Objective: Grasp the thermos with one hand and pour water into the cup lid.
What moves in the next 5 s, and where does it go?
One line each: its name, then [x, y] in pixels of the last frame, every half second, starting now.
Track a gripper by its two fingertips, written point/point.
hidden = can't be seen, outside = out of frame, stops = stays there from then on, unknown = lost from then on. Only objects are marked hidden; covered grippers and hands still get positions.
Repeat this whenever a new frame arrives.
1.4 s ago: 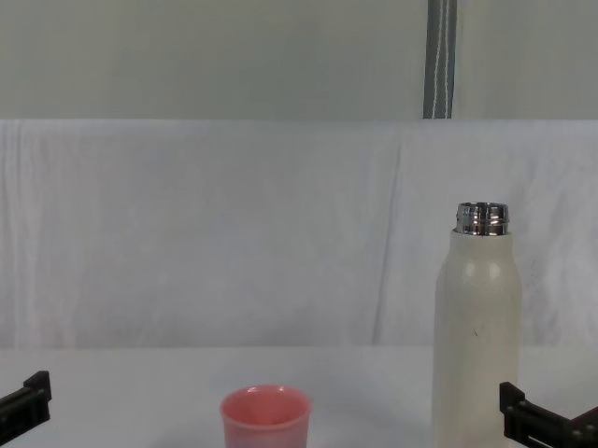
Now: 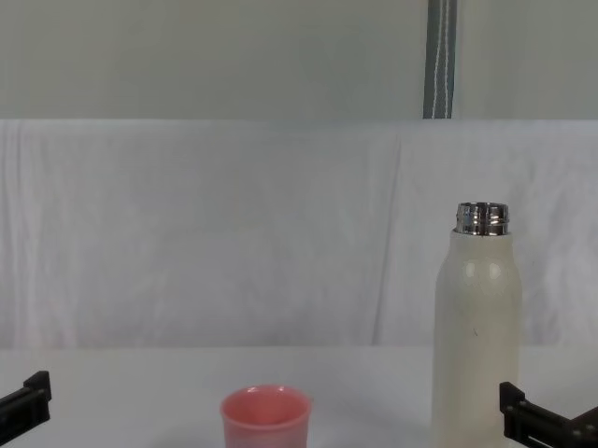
cream thermos bottle: [477, 347] [477, 347] [477, 347] [477, 347] [477, 347] [477, 347] [477, 347] [474, 345] [470, 343] [465, 343] [464, 343]
robot's right gripper: [502, 383]/outside [497, 374]/[591, 363] [494, 367]/[584, 362] [473, 360]/[558, 354] [467, 350]/[550, 344] [455, 344]/[535, 340] [449, 341]/[526, 337] [437, 335]/[512, 331] [431, 328]/[504, 323] [422, 325]/[493, 320] [416, 326]/[486, 320]

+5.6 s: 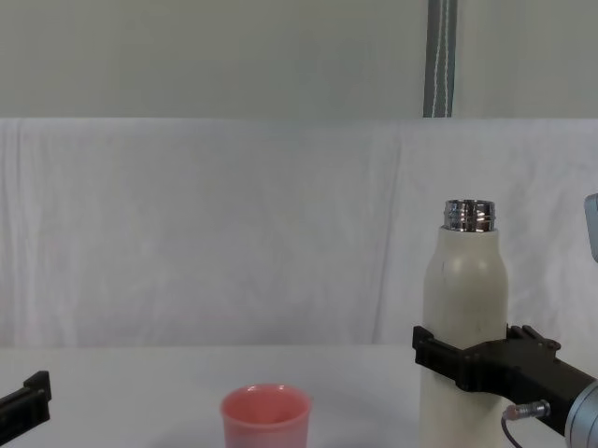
cream thermos bottle: [464, 343] [467, 340] [469, 338] [469, 321] [454, 302] [436, 293] [426, 283] [417, 275] [397, 274] [384, 281] [382, 285]
robot's right gripper: [415, 327]/[484, 321] [417, 327]/[483, 322] [419, 325]/[485, 320] [422, 301]/[486, 295] [408, 287]/[471, 279] [388, 283]/[451, 269] [379, 280]/[441, 256] [373, 280]/[432, 246] [348, 283]/[406, 243] [333, 298]/[387, 248] [342, 305]/[391, 246]

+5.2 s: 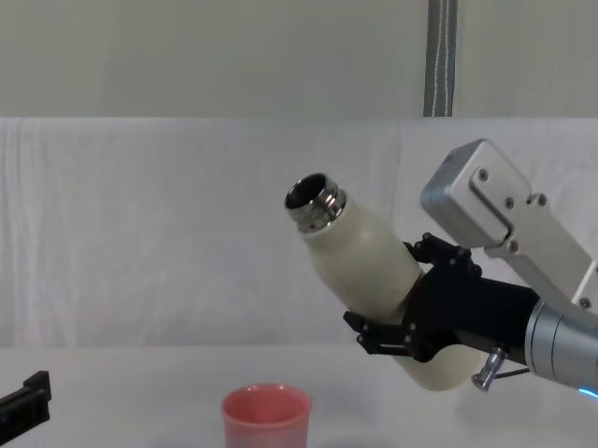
cream thermos bottle: [384, 287] [382, 299] [380, 312] [378, 323] [378, 327] [381, 333] [384, 340] [387, 344] [390, 341] [392, 336] [392, 332]
robot's right gripper: [344, 312]/[389, 249] [347, 346]/[379, 273] [356, 357]/[379, 279] [361, 357]/[377, 276] [362, 363]/[374, 282] [364, 366]/[374, 285] [368, 376]/[377, 294] [375, 381]/[381, 299] [379, 377]/[382, 295] [381, 371]/[383, 289] [382, 366]/[382, 285]

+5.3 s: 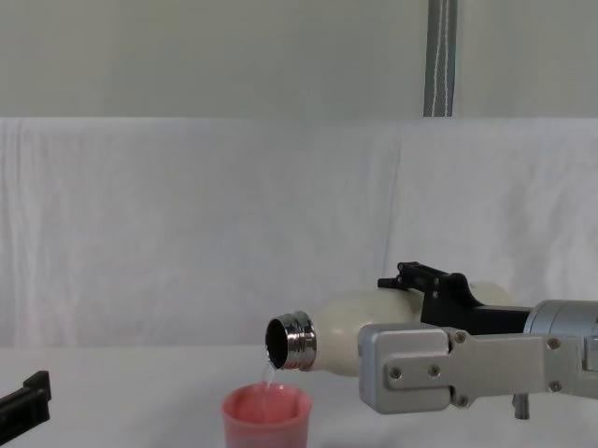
cream thermos bottle: [392, 329] [391, 327] [391, 326] [392, 325] [392, 324] [393, 323] [391, 323] [386, 320] [379, 308] [389, 274] [425, 237]
robot's right gripper: [380, 366]/[380, 284] [379, 363]/[378, 282] [381, 363]/[379, 281] [381, 361]/[378, 279] [382, 360]/[380, 279] [384, 360]/[381, 279] [380, 359]/[380, 277] [370, 358]/[379, 276] [362, 345]/[377, 263] [358, 305]/[391, 230] [380, 253]/[435, 205]

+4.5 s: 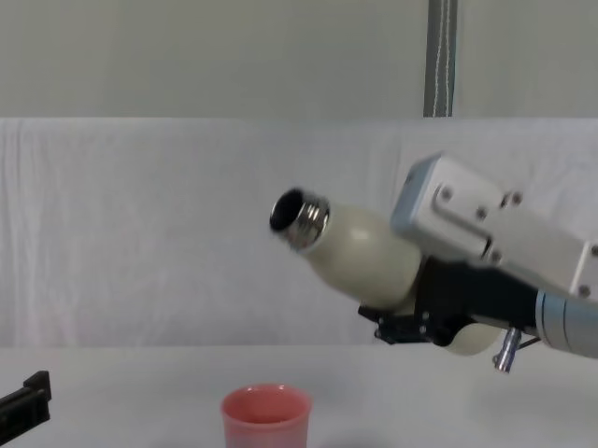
cream thermos bottle: [389, 274] [425, 237] [463, 230] [481, 260] [486, 293] [484, 310] [482, 327] [481, 340] [480, 343] stops
robot's right gripper: [358, 305]/[391, 230] [380, 253]/[435, 205] [417, 231]/[480, 207] [435, 255]/[499, 239] [435, 290]/[499, 277] [430, 313]/[494, 302] [431, 323]/[495, 313] [433, 330]/[497, 320] stops

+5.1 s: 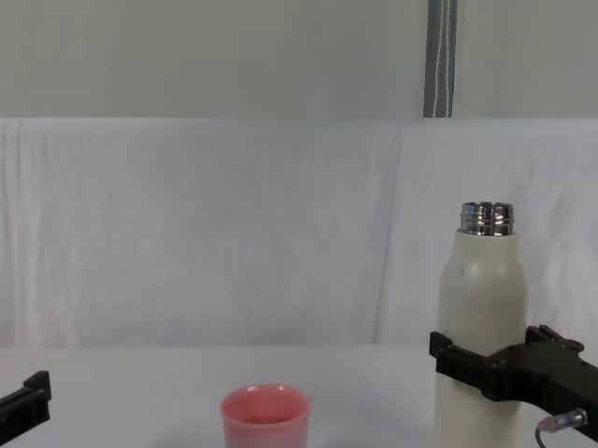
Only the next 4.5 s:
robot's right gripper: [431, 333]/[498, 322] [433, 330]/[501, 321] [435, 332]/[503, 324] [439, 333]/[508, 326] [444, 336]/[514, 329] [453, 341]/[524, 333] [469, 347]/[542, 337] [465, 362]/[542, 350] [435, 374]/[515, 358] [421, 377]/[503, 360]

